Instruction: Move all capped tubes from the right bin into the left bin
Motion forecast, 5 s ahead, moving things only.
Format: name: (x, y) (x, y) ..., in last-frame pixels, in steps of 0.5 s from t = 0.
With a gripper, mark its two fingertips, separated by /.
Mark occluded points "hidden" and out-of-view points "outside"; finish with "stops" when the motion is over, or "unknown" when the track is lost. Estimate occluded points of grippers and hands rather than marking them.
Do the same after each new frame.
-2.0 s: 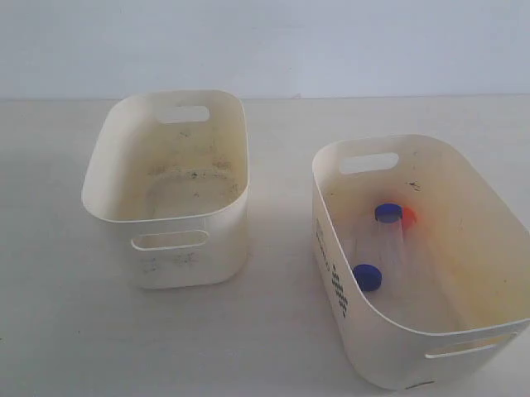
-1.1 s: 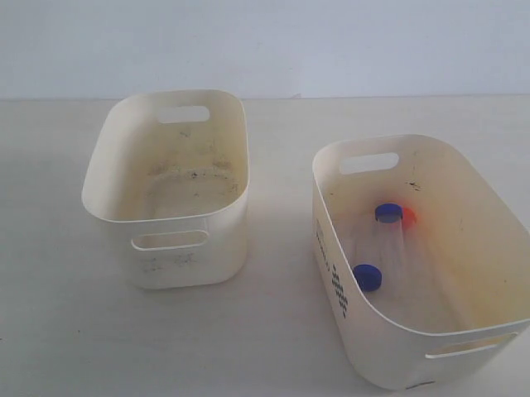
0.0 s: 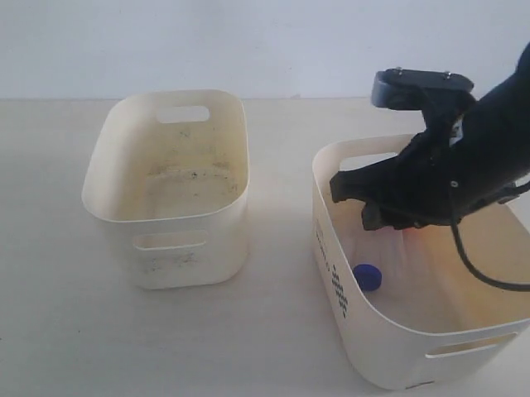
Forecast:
clear tube with blue cap: (391, 243) (391, 243) (391, 243) (393, 245) (394, 246) (393, 247) hidden hidden hidden (374, 133) (273, 63)
clear tube with orange cap: (416, 246) (416, 246) (416, 246) (418, 249) (421, 251) (428, 257) stops
robot's right gripper: (364, 220)/(394, 220) (375, 223)/(411, 223) (370, 239)/(414, 239) (365, 245)/(407, 247) (364, 245)/(406, 247) (400, 218)/(401, 218) (381, 251)/(409, 251) (379, 267)/(417, 266) (384, 264)/(412, 263) (384, 154)/(415, 156) (199, 34)/(234, 44)

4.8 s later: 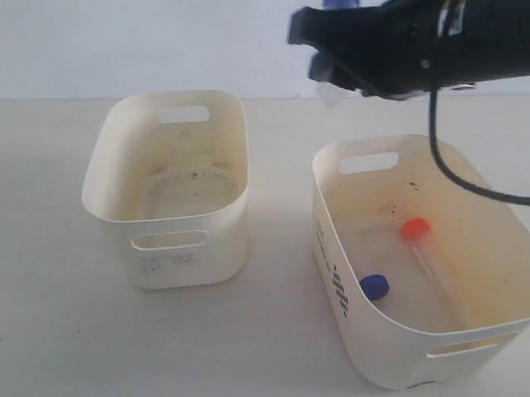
clear tube with blue cap: (335, 50) (181, 83) (181, 208) (190, 215) (197, 218) stops
robot's right gripper: (298, 61)/(329, 69) (155, 109)/(187, 113) (141, 134)/(203, 138) (298, 109)/(298, 109) (416, 176)/(421, 174) (385, 250)/(413, 241) (376, 241)/(390, 236) (395, 227)/(395, 226) (392, 254)/(394, 253) (359, 259)/(416, 249) (358, 287)/(415, 277)

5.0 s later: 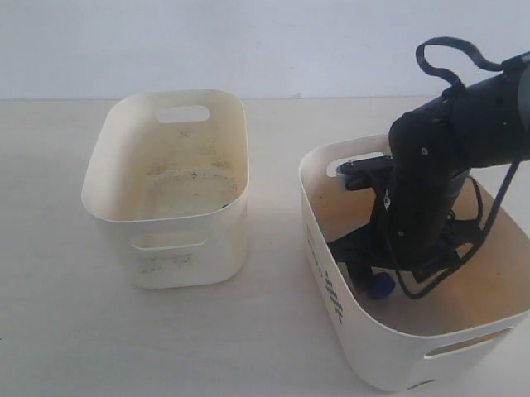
clear tube with blue cap: (370, 265) (372, 267) (373, 253) (366, 174) hidden (168, 136) (171, 163) (176, 207) (178, 225) stops
robot's right gripper: (358, 287)/(415, 277) (372, 297)/(404, 291) (372, 283)/(405, 278) (364, 183)/(400, 181) (370, 108)/(409, 109) (161, 101)/(205, 105) (147, 164)/(212, 162) (136, 129)/(182, 122) (394, 113)/(409, 107) (411, 214)/(440, 205) (412, 246)/(439, 238)

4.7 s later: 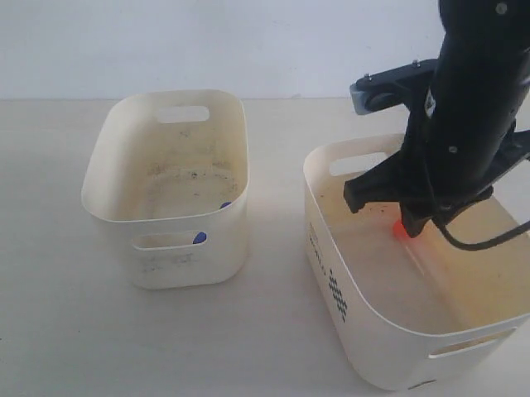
robot's right gripper: (406, 231)/(434, 222) (415, 249)/(442, 242) (402, 244)/(429, 237) (410, 250)/(436, 241) (401, 260)/(427, 251) (387, 263)/(433, 248) (416, 274)/(459, 255) (413, 270)/(455, 251) (415, 287)/(455, 267) (422, 287)/(461, 265) (433, 283)/(455, 270)

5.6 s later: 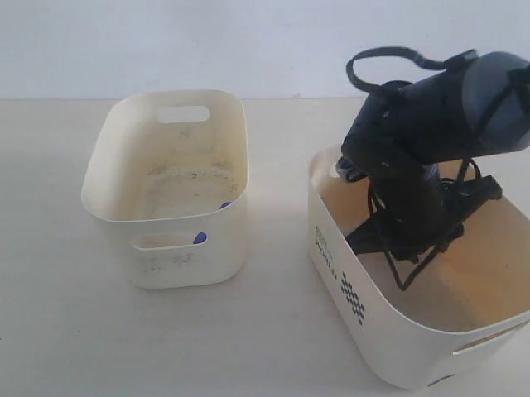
clear tube with orange cap: (419, 240) (413, 187) (347, 78) (261, 137) (176, 197) (201, 186) (212, 182) stops
robot's right gripper: (417, 259)/(442, 248) (408, 218)/(438, 211) (323, 114)/(356, 117) (173, 134)/(203, 137) (282, 80)/(283, 79) (404, 208)/(404, 208) (374, 221)/(374, 221) (369, 214)/(370, 214) (369, 211)/(369, 211) stops

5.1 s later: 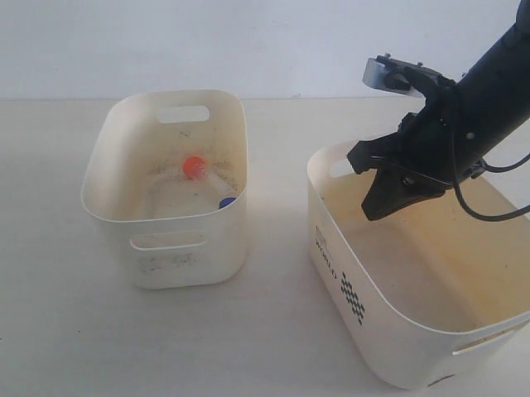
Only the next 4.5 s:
robot's right gripper: (367, 210)/(368, 210) (367, 207)/(367, 207) (371, 219)/(371, 219) (374, 227)/(374, 227) (374, 227)/(375, 227) (375, 227)/(376, 227) (352, 234)/(373, 233) (346, 242)/(366, 240) (339, 249)/(374, 245) (351, 265)/(386, 260)

